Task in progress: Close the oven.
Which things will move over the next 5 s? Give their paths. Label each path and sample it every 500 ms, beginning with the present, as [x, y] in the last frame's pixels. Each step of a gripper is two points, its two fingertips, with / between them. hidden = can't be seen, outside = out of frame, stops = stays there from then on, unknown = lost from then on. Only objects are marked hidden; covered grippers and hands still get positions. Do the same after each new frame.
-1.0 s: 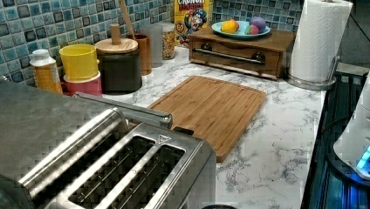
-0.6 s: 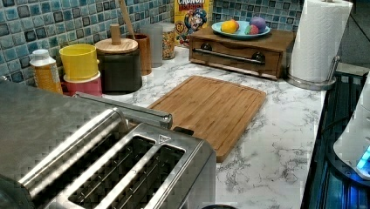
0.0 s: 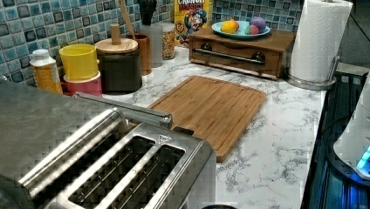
toaster oven door: [110, 119] [110, 119] [110, 119] [110, 119] [110, 119] [110, 119] [110, 119] [108, 116] [106, 113] [101, 109] [91, 106]
black robot gripper: [146, 25]/[149, 24] [157, 67]/[160, 66] [153, 88]/[156, 87] [133, 91]/[135, 90] [125, 106]/[127, 105] [127, 112]/[129, 110] [125, 112]/[127, 111] [123, 104]/[126, 103] [122, 96]/[124, 94] [106, 87]/[108, 86] [78, 85]/[82, 84]

